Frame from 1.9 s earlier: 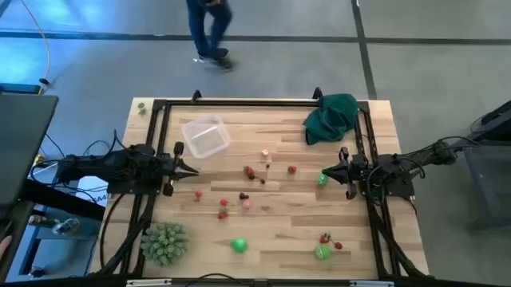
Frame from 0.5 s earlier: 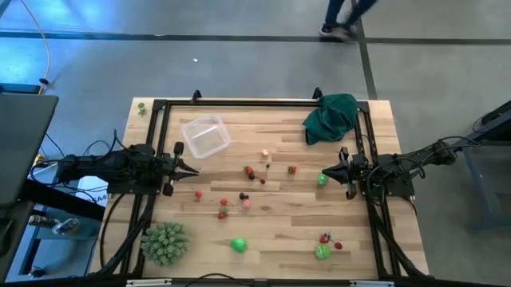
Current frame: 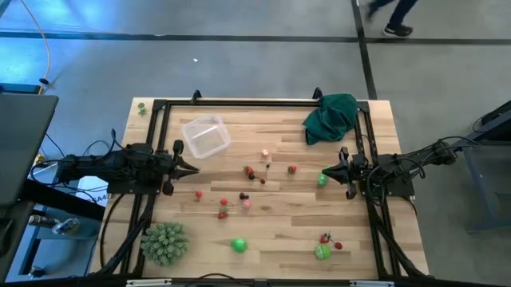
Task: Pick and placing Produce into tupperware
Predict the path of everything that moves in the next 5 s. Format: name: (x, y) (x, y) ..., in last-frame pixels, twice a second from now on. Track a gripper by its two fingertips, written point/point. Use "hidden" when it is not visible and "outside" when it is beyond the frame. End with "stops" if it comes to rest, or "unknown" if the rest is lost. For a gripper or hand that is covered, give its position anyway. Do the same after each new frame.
clear plastic container: (206, 136) (206, 136) (206, 136) (206, 136) (206, 136) (206, 136) (206, 136) (212, 142) (225, 155) (232, 165) (239, 174)
red strawberry with green top: (248, 171) (248, 171) (248, 171) (248, 171) (248, 171) (248, 171) (248, 171) (248, 171) (250, 171) (257, 173) (264, 176)
dark blackberry: (252, 176) (252, 176) (252, 176) (252, 176) (252, 176) (252, 176) (252, 176) (252, 176) (252, 177) (257, 182) (262, 186)
small dark blueberry: (247, 197) (247, 197) (247, 197) (247, 197) (247, 197) (247, 197) (247, 197) (247, 197) (248, 198) (256, 203) (264, 209)
robot's left gripper: (199, 172)/(199, 172) (199, 172)/(199, 172) (193, 145)/(193, 145) (185, 120)/(185, 120) (214, 125)/(214, 125) (224, 130)/(224, 130) (220, 135)/(220, 135) (231, 150)/(231, 150) (237, 177)/(237, 177) (255, 199)/(255, 199) (256, 180)/(256, 180)
robot's right gripper: (322, 172)/(322, 172) (323, 169)/(323, 169) (326, 157)/(326, 157) (330, 148)/(330, 148) (330, 148)/(330, 148) (324, 154)/(324, 154) (324, 156)/(324, 156) (323, 157)/(323, 157) (323, 158)/(323, 158) stops

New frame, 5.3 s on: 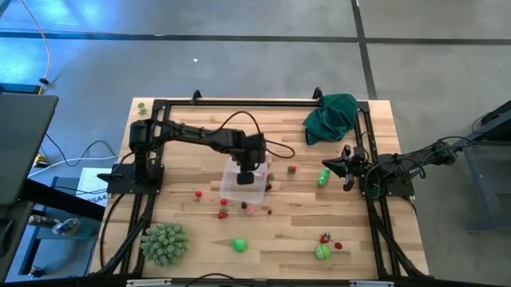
clear plastic container: (244, 180) (243, 176) (243, 172) (242, 168) stops
robot's left gripper: (254, 168)/(254, 168) (250, 159)/(250, 159) (235, 160)/(235, 160) (228, 159)/(228, 159) (227, 161)/(227, 161) (235, 162)/(235, 162) (243, 151)/(243, 151) (210, 141)/(210, 141) (198, 151)/(198, 151) (201, 157)/(201, 157) (201, 157)/(201, 157)

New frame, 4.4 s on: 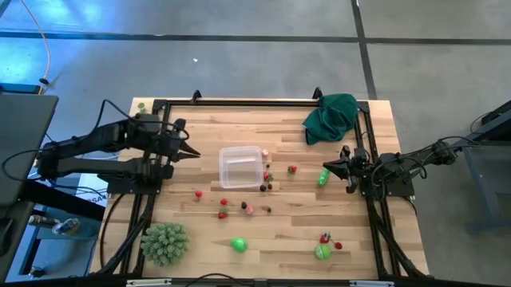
robot's right gripper: (323, 165)/(323, 165) (325, 160)/(325, 159) (335, 142)/(337, 139) (330, 143)/(334, 143) (335, 159)/(342, 159) (329, 170)/(335, 171) (327, 170)/(333, 172) (324, 167)/(329, 169) (322, 168)/(328, 170) (322, 173)/(327, 175) (319, 173)/(329, 177)

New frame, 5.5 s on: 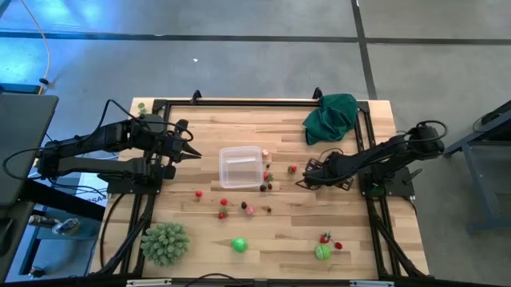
green pea pod: hidden hidden hidden hidden hidden hidden hidden hidden (249, 146) (245, 161) hidden
robot's right gripper: (317, 171)/(329, 177) (316, 170)/(328, 177) (318, 172)/(325, 176) (317, 173)/(323, 175) (316, 174)/(322, 174) (316, 177)/(322, 175) (308, 174)/(314, 172) (275, 151)/(280, 147) (241, 151)/(244, 146) (242, 168)/(244, 163) (251, 177)/(252, 172)

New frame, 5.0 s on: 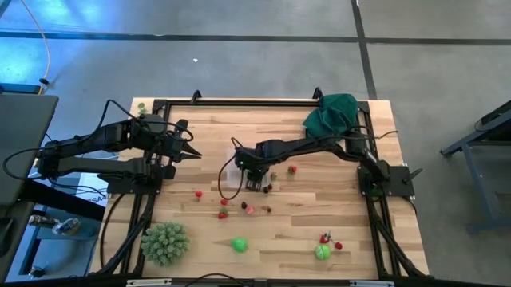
robot's right gripper: (251, 177)/(252, 172) (246, 168)/(249, 161) (242, 165)/(244, 157) (253, 159)/(255, 150) (286, 179)/(292, 170) (320, 222)/(330, 219) (324, 234)/(334, 232) (320, 240)/(330, 239) stops

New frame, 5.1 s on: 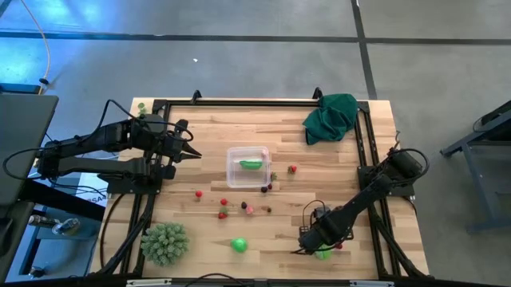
dark red cherry: (338, 246) (337, 244) (330, 238) (315, 225) (311, 216) (311, 215) hidden hidden hidden hidden (311, 215)
robot's right gripper: (319, 239)/(328, 238) (320, 239)/(327, 238) (312, 231)/(319, 231) (300, 214)/(306, 213) (297, 208)/(303, 206) (298, 208)/(306, 204) (299, 212)/(308, 209) (299, 211)/(307, 208) (300, 210)/(306, 208) (291, 202)/(297, 199) (259, 161)/(264, 156)

